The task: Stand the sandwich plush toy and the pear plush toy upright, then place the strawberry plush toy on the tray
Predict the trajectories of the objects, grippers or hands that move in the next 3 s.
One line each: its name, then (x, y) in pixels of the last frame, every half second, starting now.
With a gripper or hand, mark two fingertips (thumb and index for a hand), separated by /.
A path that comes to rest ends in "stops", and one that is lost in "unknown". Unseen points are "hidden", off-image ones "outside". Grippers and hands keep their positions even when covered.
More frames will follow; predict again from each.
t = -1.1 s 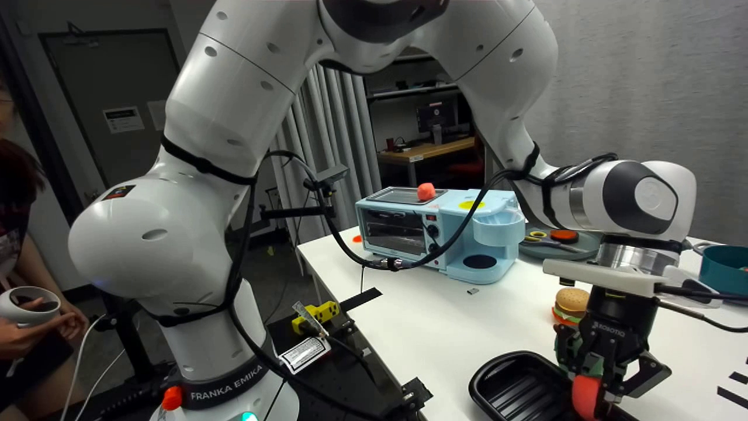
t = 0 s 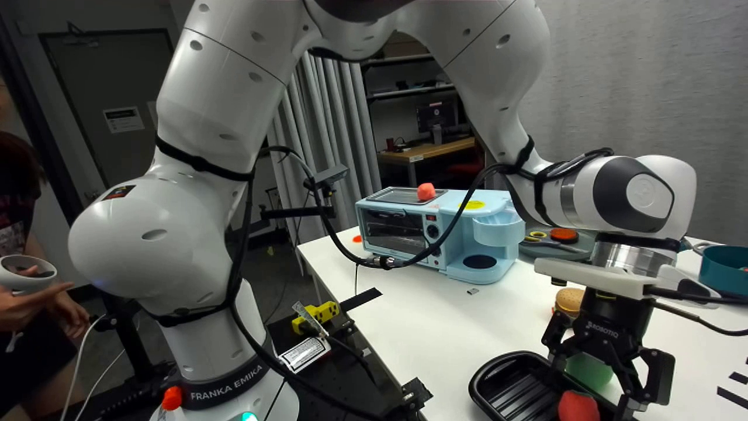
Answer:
human hand on the left: (37, 267)/(71, 284) (23, 224)/(63, 237) (2, 179)/(51, 188) (0, 167)/(24, 172) outside outside outside
human hand on the right: (69, 334)/(85, 330) (77, 330)/(93, 322) (82, 326)/(98, 317) (78, 323)/(95, 315) (75, 324)/(92, 315) (53, 339)/(70, 331) outside
gripper: outside/(554, 384) (634, 380)/(569, 346) (633, 300)/(571, 282) (620, 238)/(566, 230) (592, 222)/(547, 215) (576, 224)/(535, 216) (575, 224)/(534, 216)

